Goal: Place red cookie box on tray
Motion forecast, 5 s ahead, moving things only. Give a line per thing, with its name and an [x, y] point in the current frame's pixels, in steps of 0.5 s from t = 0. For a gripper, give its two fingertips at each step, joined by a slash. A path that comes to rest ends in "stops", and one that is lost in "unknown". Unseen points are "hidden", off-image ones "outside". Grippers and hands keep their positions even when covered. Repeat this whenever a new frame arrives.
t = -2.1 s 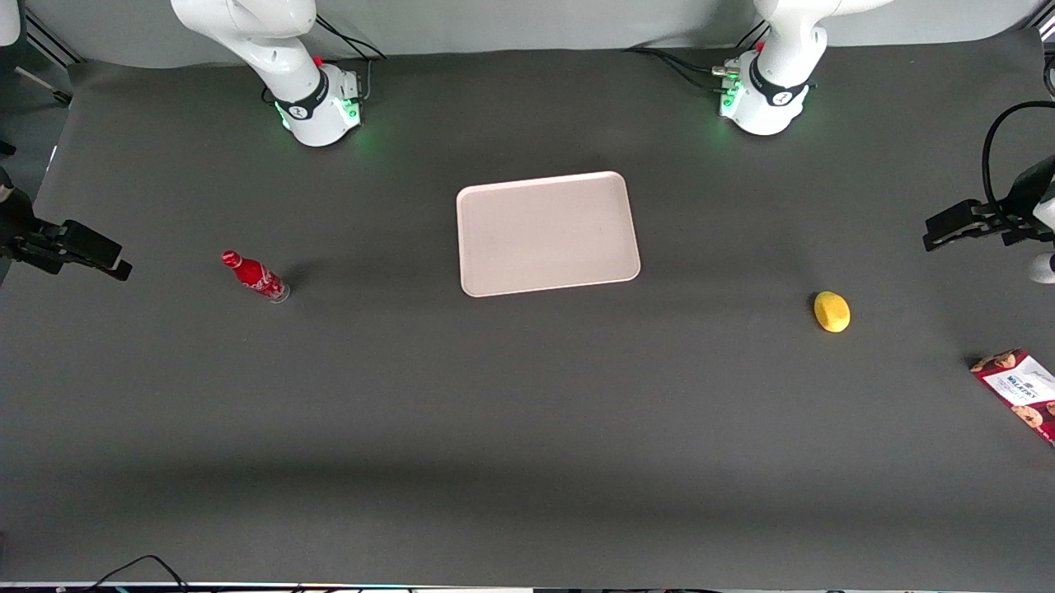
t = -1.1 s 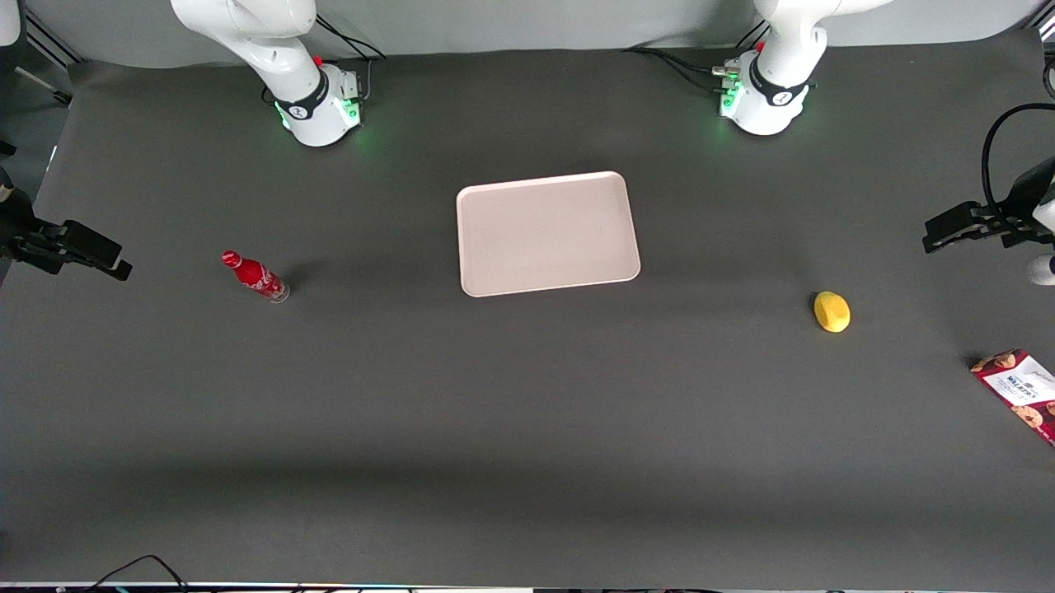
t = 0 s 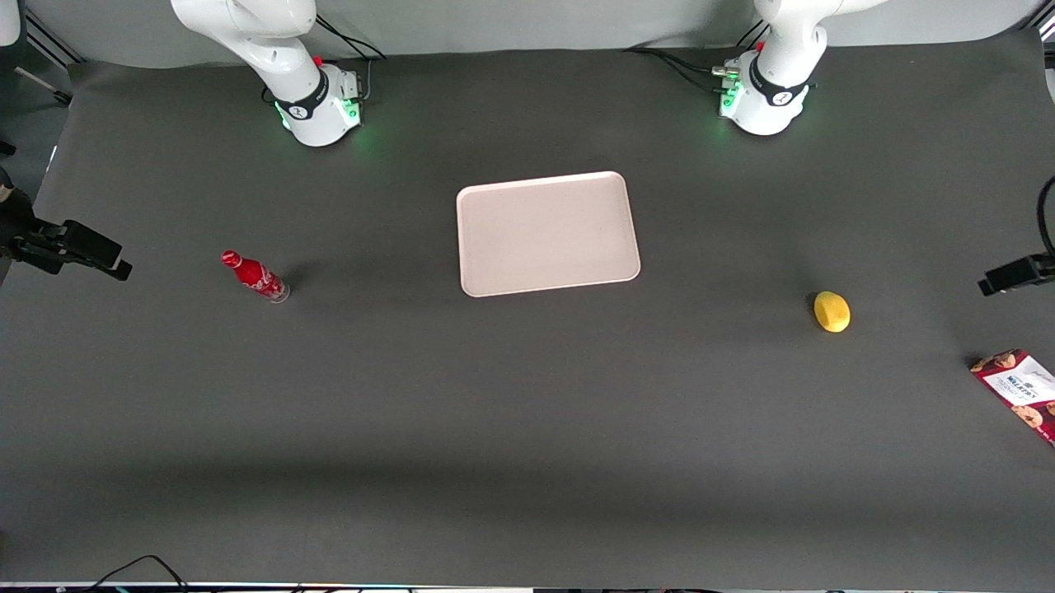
red cookie box: [1037, 397] [1037, 397] [1037, 397] [1037, 397] [1039, 397] [1040, 397] [1043, 393] [1049, 386] [1053, 379] [1051, 333] [925, 282]
gripper: [981, 287]/[1048, 274] [1048, 329]/outside outside outside [1041, 398]/outside [1040, 408]/outside [1047, 416]/outside outside outside [1053, 339]/outside [915, 284]/[921, 284]

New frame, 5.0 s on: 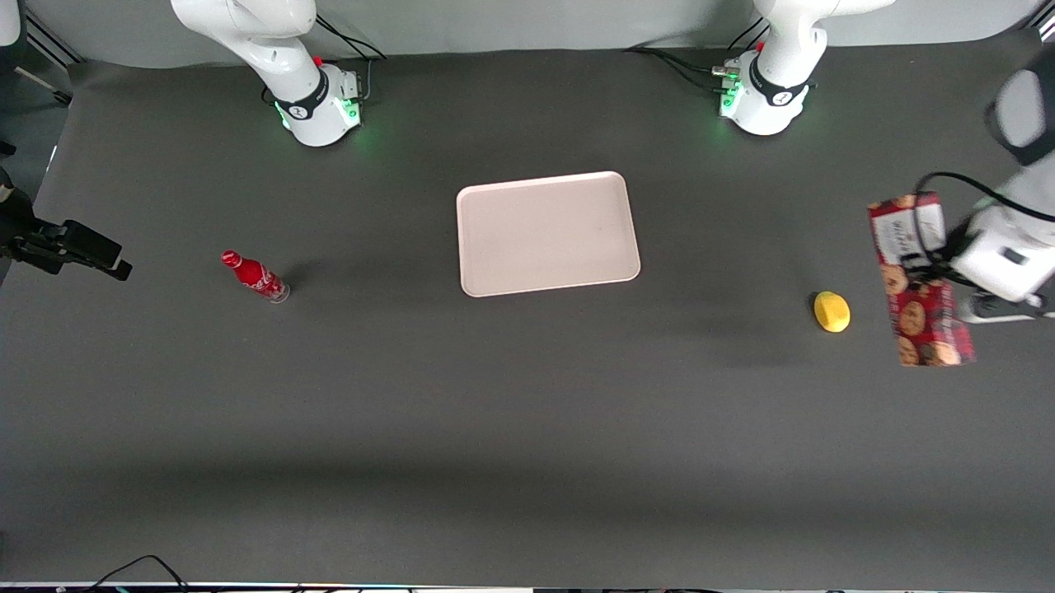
red cookie box: [920, 280] [797, 249] [675, 218] [618, 204] [615, 216] [611, 220] stops
gripper: [908, 282]/[915, 282] [760, 229]/[766, 229] [653, 204]/[659, 203] [610, 193]/[615, 192] [609, 210]/[614, 209] [601, 217]/[606, 217] [598, 217]/[603, 217] [600, 221]/[606, 220] [582, 222]/[619, 217] [574, 227]/[616, 222] [584, 236]/[631, 229]

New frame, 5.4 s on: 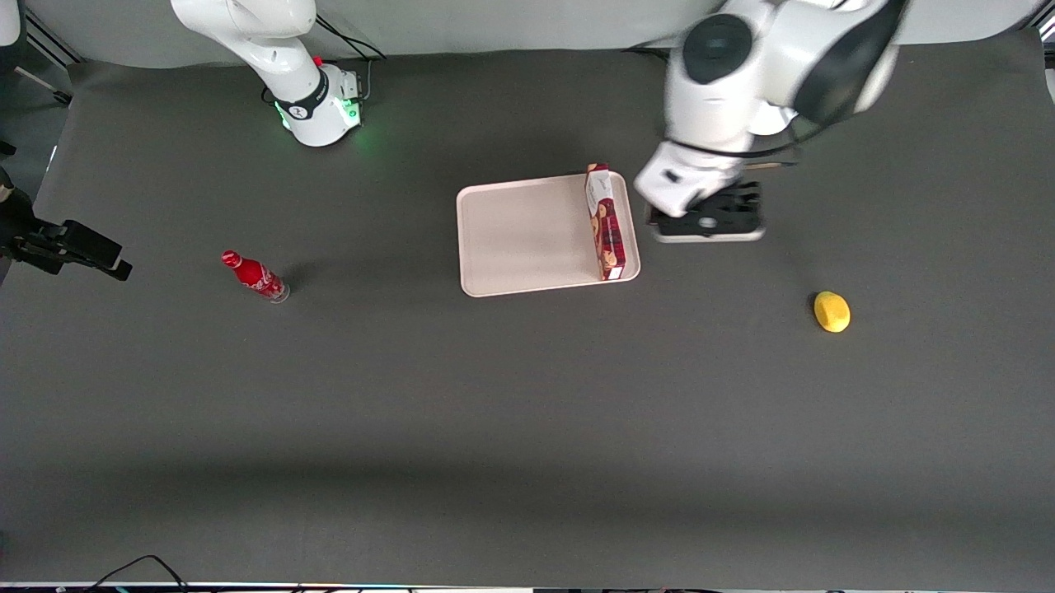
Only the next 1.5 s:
gripper: [672, 232]/[731, 230] [835, 241]/[901, 232] [879, 246]/[948, 239] [881, 267]/[949, 260]

